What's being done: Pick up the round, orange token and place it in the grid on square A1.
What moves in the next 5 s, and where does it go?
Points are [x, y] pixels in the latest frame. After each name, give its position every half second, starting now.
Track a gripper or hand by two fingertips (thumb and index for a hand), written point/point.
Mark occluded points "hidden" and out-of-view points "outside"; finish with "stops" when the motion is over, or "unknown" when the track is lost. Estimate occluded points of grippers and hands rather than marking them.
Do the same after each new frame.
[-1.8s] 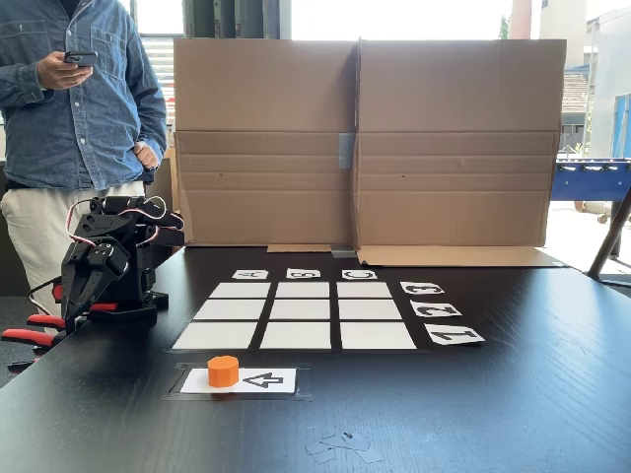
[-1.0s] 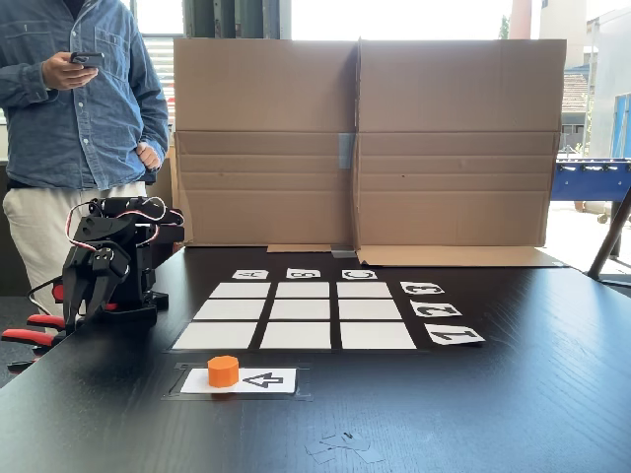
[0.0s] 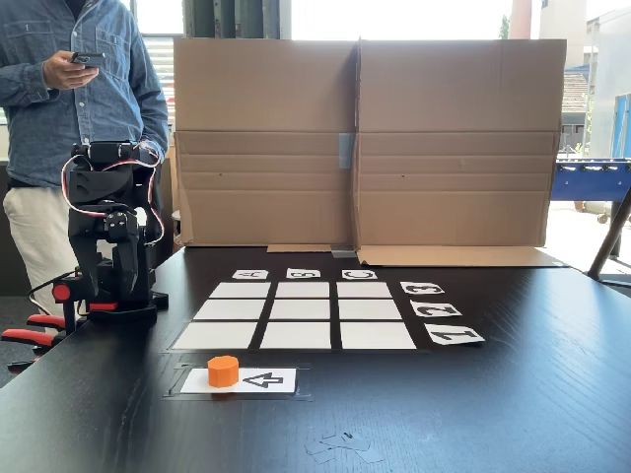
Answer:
orange token: [223, 371] [223, 371] [223, 371] [223, 371] [223, 371] [223, 371] [220, 371] [217, 371] [217, 353] [212, 318] [202, 301]
black robot gripper: [95, 295]/[129, 295] [128, 305]/[175, 298] [157, 318]/[215, 306] [173, 343]/[234, 330] [192, 364]/[253, 351] [196, 376]/[255, 361] [198, 381]/[248, 371] [200, 384]/[237, 379] [200, 366]/[237, 360] [195, 331]/[232, 325] [186, 313]/[221, 306]
hand on the left: [76, 54]/[85, 66] [74, 53]/[83, 65] [72, 51]/[81, 62] [70, 46]/[80, 54] stops
hand on the right: [137, 149]/[142, 158] outside outside [100, 47]/[91, 62] [98, 50]/[82, 59] stops

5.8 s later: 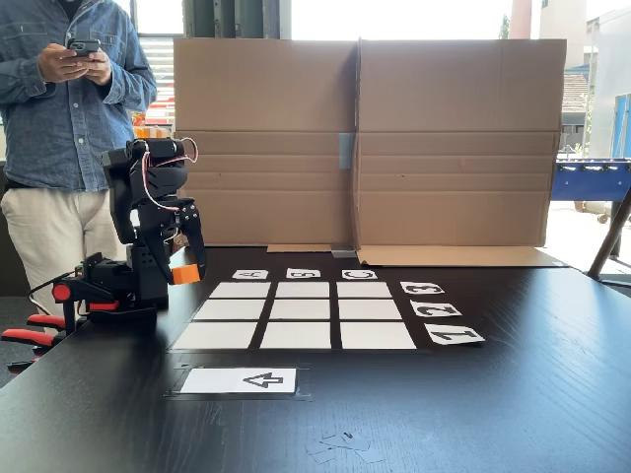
orange token: [185, 274] [195, 301] [201, 317] [206, 325] [207, 326] stops
black robot gripper: [171, 285]/[202, 277] [182, 312]/[212, 305] [187, 329]/[216, 322] [193, 336]/[221, 330] [195, 337]/[223, 330] [196, 338]/[224, 331] [197, 339]/[226, 332] [199, 339]/[237, 327] [155, 297]/[199, 285] [110, 256]/[160, 244] [66, 214]/[122, 202]

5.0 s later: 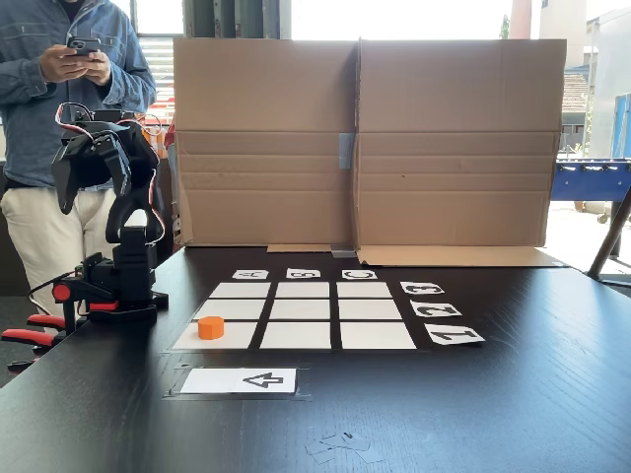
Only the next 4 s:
black robot gripper: [66, 214]/[122, 202] [31, 214]/[68, 208] [37, 266]/[53, 263] [41, 288]/[51, 286] [45, 303]/[52, 301] [48, 315]/[53, 313] stops
hand on the right: [96, 51]/[78, 58] [96, 51]/[78, 59] [101, 51]/[83, 58] [102, 52]/[84, 58] [102, 52]/[84, 59] [101, 52]/[83, 59] [95, 52]/[77, 59] [89, 43]/[74, 49] [69, 3]/[67, 0]

